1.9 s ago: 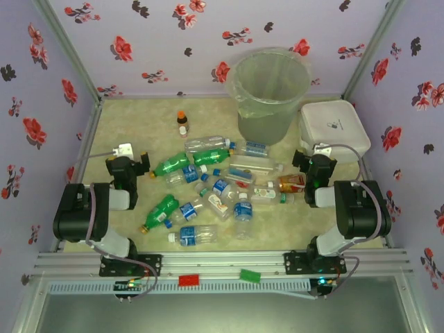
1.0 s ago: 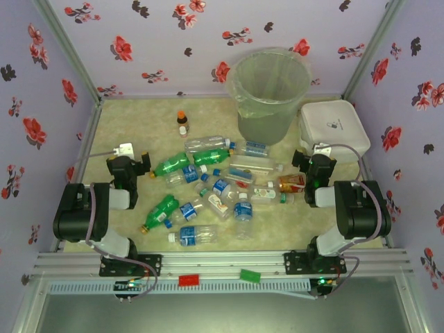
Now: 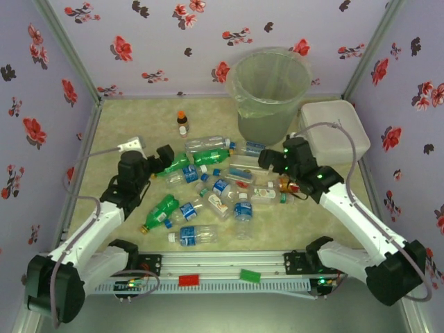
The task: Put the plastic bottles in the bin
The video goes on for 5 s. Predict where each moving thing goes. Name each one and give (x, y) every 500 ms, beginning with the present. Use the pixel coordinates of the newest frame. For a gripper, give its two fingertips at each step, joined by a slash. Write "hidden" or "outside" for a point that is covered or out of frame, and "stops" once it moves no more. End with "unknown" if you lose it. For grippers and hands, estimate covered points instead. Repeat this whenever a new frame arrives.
clear water bottle with blue label and white cap: (243, 216) (243, 216) (243, 216) (247, 197) (257, 148) (267, 100) (273, 71) hidden hidden hidden hidden
robot's left gripper: (146, 155)/(167, 147) (155, 159)/(176, 150) (154, 162)/(174, 153) (153, 163)/(173, 155) (153, 162)/(174, 153) (155, 155)/(176, 146) (154, 159)/(176, 150) (154, 160)/(176, 152) (150, 179)/(173, 173) (150, 209)/(173, 202) (150, 213)/(173, 206)
robot's right gripper: (265, 156)/(290, 161) (232, 204)/(257, 205) (235, 215)/(256, 216) (238, 214)/(252, 215) (243, 159)/(256, 160) (267, 79)/(281, 81) (260, 73)/(272, 75) (252, 73)/(277, 75) (259, 86)/(287, 88) (260, 144)/(285, 147) (259, 158)/(282, 164)

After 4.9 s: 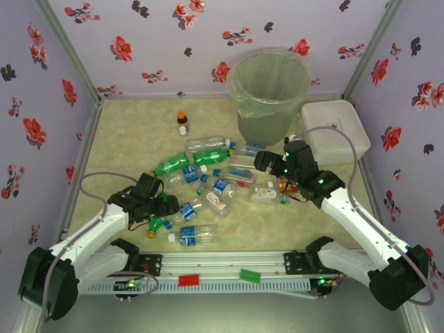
green bottle with yellow cap: (157, 213) (158, 213) (157, 210) (161, 172) (197, 109) (235, 70) (253, 65) (262, 77) (269, 94) hidden hidden
robot's left gripper: (150, 213)/(174, 207) (150, 214)/(169, 208) (151, 210)/(165, 205) (148, 178)/(161, 173) (195, 98)/(208, 97) (234, 61)/(247, 61) (253, 62)/(264, 63) (260, 60)/(271, 62) (257, 68)/(276, 71) (241, 62)/(262, 67) (190, 103)/(213, 108)
robot's right gripper: (260, 158)/(283, 164) (253, 162)/(275, 169) (249, 162)/(271, 169) (249, 163)/(270, 170) (251, 168)/(273, 175) (254, 172)/(276, 179) (257, 172)/(279, 179) (258, 173)/(281, 179) (265, 173)/(289, 180) (279, 172)/(300, 185) (283, 171)/(300, 188)

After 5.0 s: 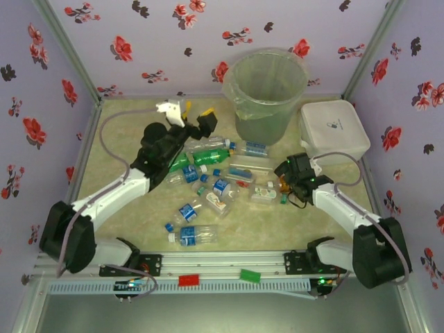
bottle with red and gold label: (289, 183) (290, 181) (291, 179) (298, 147) (295, 111) (276, 86) hidden hidden hidden hidden hidden
robot's left gripper: (191, 103)/(213, 108) (159, 149)/(182, 145) (154, 150)/(177, 144) (152, 155)/(173, 147) (151, 161)/(172, 151) (145, 165)/(167, 156) (142, 164)/(164, 155) (142, 163)/(164, 154) (157, 160)/(179, 155) (171, 160)/(193, 156) (172, 158)/(194, 154)
robot's right gripper: (283, 171)/(300, 188) (283, 170)/(295, 187) (288, 175)/(295, 187) (294, 147)/(304, 157) (297, 87)/(310, 95) (269, 71)/(281, 78) (254, 61)/(275, 71) (254, 68)/(280, 75) (240, 141)/(266, 137) (245, 193)/(268, 185) (251, 204)/(273, 192)

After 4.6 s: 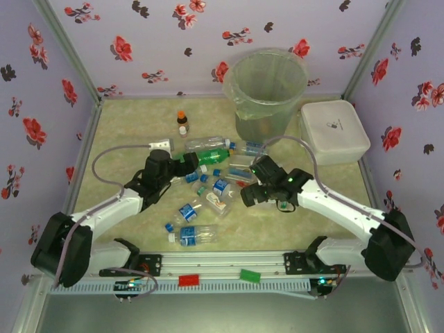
clear bottle with white label and green neck band: (271, 200) (272, 202) (273, 203) (274, 203) (272, 200) (273, 196) (273, 193) (284, 118) hidden hidden hidden
robot's left gripper: (172, 159)/(194, 155) (172, 158)/(194, 154) (172, 158)/(194, 153) (166, 157)/(187, 151) (158, 161)/(178, 153) (156, 163)/(176, 155) (153, 163)/(173, 154) (149, 159)/(169, 150) (140, 165)/(160, 155) (140, 167)/(161, 158) (141, 167)/(163, 160)
robot's right gripper: (248, 195)/(272, 186) (251, 205)/(273, 193) (253, 189)/(279, 184) (268, 193)/(287, 209) (267, 189)/(279, 209) (269, 194)/(279, 210) (269, 182)/(279, 192) (285, 111)/(300, 117) (272, 56)/(287, 60) (256, 78)/(269, 80) (251, 66)/(276, 70)

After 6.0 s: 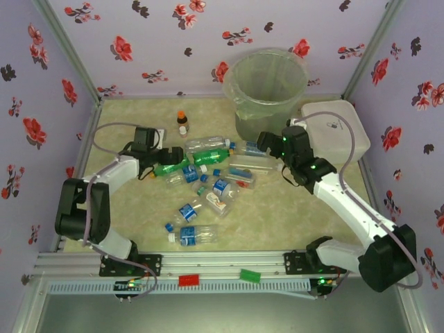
green bottle with yellow cap: (171, 164) (170, 166) (169, 167) (166, 167) (162, 161) (161, 129) (209, 78) (254, 60) (273, 86) (280, 101) hidden
robot's left gripper: (158, 154)/(179, 154) (161, 159)/(182, 159) (160, 168)/(181, 166) (158, 166)/(175, 165) (157, 162)/(169, 161) (152, 128)/(165, 124) (204, 71)/(217, 70) (256, 48)/(266, 48) (260, 59)/(278, 61) (245, 49)/(266, 54) (186, 101)/(207, 101)
robot's right gripper: (265, 136)/(289, 143) (264, 136)/(288, 143) (267, 135)/(292, 142) (269, 136)/(293, 143) (269, 136)/(293, 143) (260, 143)/(284, 149) (256, 155)/(278, 161) (255, 155)/(276, 160) (256, 155)/(278, 159) (253, 163)/(276, 162) (224, 179)/(245, 171)

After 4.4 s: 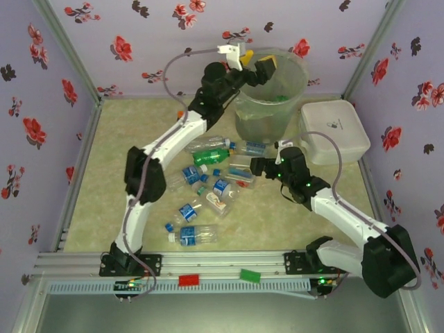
clear water bottle with blue label and white cap: (194, 235) (194, 235) (194, 235) (195, 232) (196, 215) (198, 199) (207, 152) (245, 78) (261, 69) (261, 91) hidden
robot's left gripper: (252, 52)/(272, 56) (198, 85)/(218, 88) (141, 135)/(162, 128) (126, 154)/(145, 142) (126, 154)/(144, 142) (125, 155)/(144, 143) (131, 154)/(149, 143) (142, 152)/(161, 143) (150, 155)/(169, 148) (155, 157)/(175, 152) (154, 161)/(176, 157)
robot's right gripper: (255, 160)/(277, 161) (230, 174)/(251, 168) (197, 220)/(212, 203) (191, 241)/(201, 218) (199, 240)/(204, 223) (197, 228)/(201, 216) (205, 158)/(215, 150) (242, 77)/(255, 75) (262, 72)/(275, 72) (254, 77)/(279, 77) (262, 77)/(289, 80)

